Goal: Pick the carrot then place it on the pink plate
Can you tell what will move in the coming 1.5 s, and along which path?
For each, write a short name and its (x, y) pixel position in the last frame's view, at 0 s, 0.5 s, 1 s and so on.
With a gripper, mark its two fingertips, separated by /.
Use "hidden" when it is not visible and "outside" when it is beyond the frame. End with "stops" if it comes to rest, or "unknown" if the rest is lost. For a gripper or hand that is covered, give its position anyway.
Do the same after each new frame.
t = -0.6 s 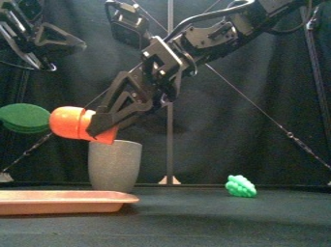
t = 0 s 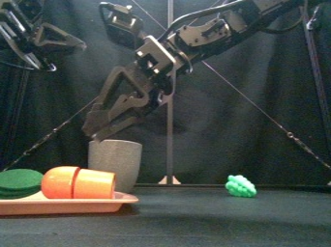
right gripper: (85, 130)/(95, 139) (168, 48)/(167, 67) (231, 25)/(231, 28) (252, 25)/(252, 28)

